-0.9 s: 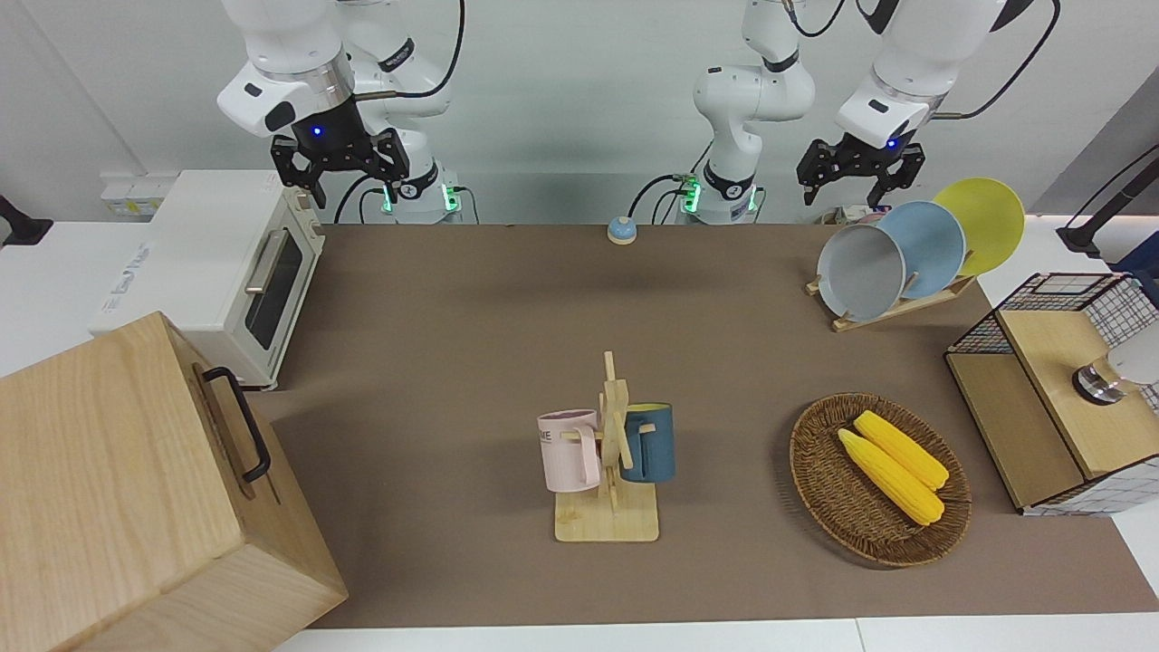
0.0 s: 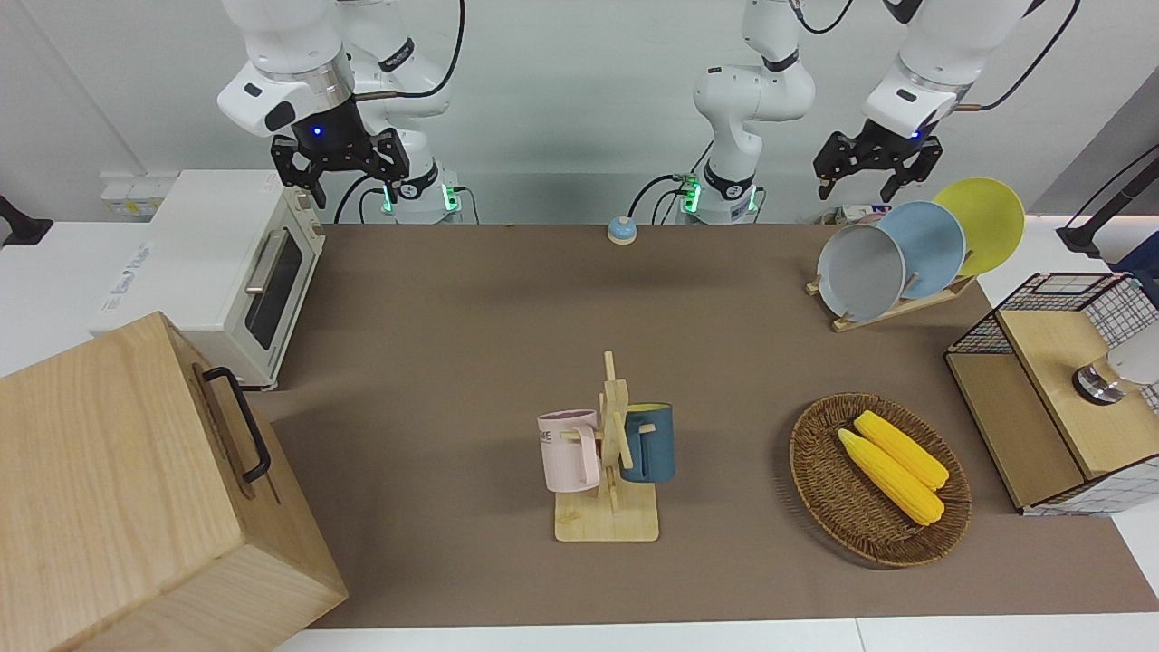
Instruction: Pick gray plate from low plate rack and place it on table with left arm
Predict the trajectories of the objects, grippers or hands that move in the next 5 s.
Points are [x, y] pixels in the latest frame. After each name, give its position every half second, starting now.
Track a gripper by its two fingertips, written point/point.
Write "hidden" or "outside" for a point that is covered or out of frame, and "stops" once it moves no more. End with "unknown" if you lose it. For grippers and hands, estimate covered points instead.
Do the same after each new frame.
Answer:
gray plate: [860, 272] [860, 272] [860, 272] [860, 272] [860, 272] [860, 272] [862, 267] [865, 262] [867, 257] [871, 231] [835, 221]
robot's left gripper: [822, 196]/[880, 198] [890, 189]/[945, 186] [888, 203]/[943, 197] [883, 229]/[935, 224] [869, 251]/[918, 245] [859, 263]/[905, 258] [868, 264]/[890, 262] [876, 264]/[881, 263] [884, 250]/[889, 250] [893, 219]/[898, 218] [856, 214]/[861, 214]

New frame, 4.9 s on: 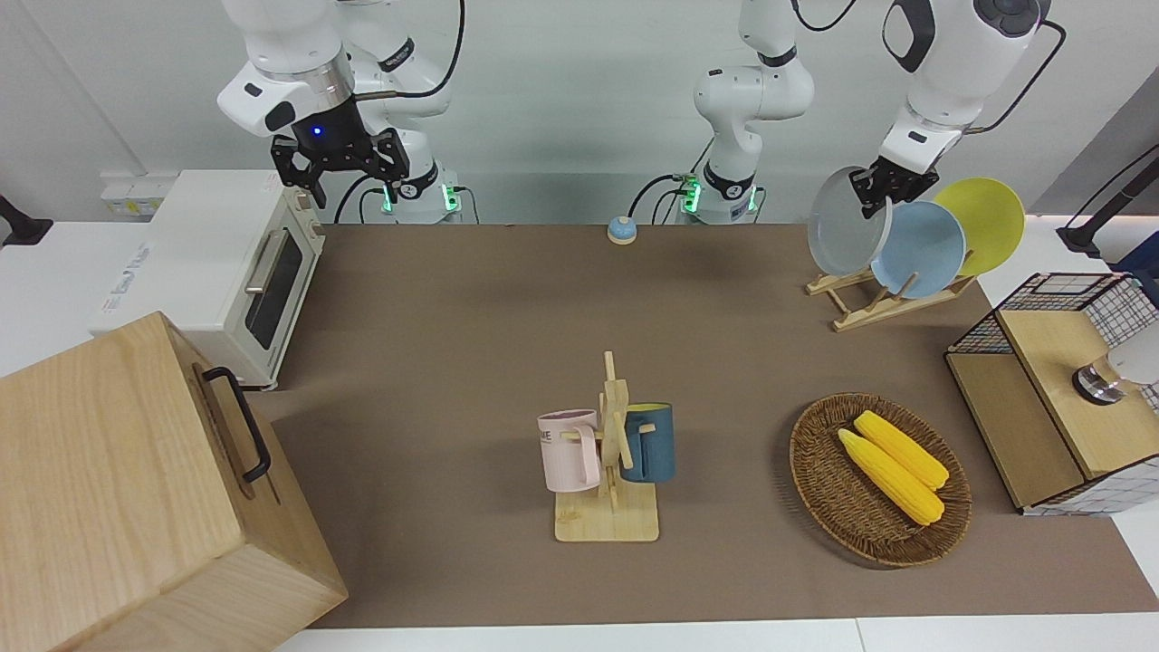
gray plate: [849, 221] [797, 221] [757, 230] [744, 253] [736, 266] [732, 274] [733, 278] [728, 290] stops
robot's left gripper: [868, 213]/[873, 213] [817, 216]/[821, 216] [778, 229]/[782, 230] [764, 252]/[767, 253] [755, 269]/[758, 270] [750, 275]/[754, 277] [746, 275]/[759, 280] [743, 267]/[779, 283] [760, 265]/[799, 281] [797, 242]/[842, 257] [826, 213]/[877, 227]

